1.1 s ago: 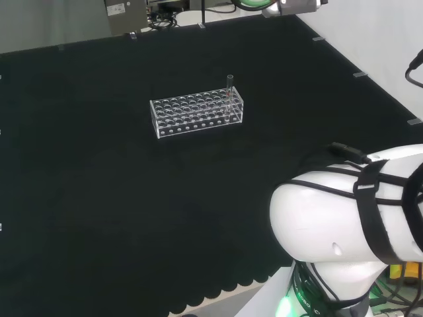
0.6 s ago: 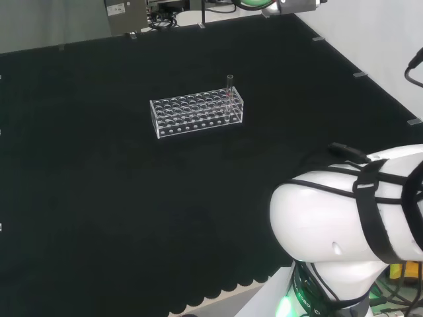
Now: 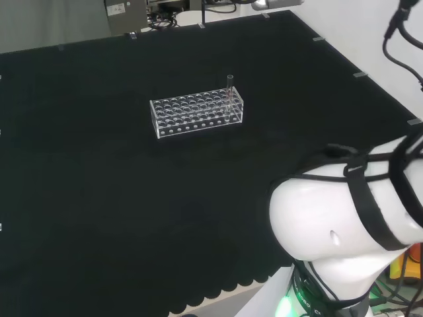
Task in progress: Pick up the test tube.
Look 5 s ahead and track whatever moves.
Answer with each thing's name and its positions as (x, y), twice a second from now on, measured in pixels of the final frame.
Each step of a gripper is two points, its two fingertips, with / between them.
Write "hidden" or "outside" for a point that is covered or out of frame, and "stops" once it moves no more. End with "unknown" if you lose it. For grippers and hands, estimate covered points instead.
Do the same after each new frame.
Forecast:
robot gripper: outside (204, 17)/(208, 2) (211, 40)/(214, 22) (217, 59)/(219, 39) (223, 79)/(225, 56) (224, 90)/(224, 66) (226, 95)/(224, 71) (225, 95)/(222, 73) (225, 96)/(223, 80) (227, 96)/(225, 89) (228, 90)/(227, 84)

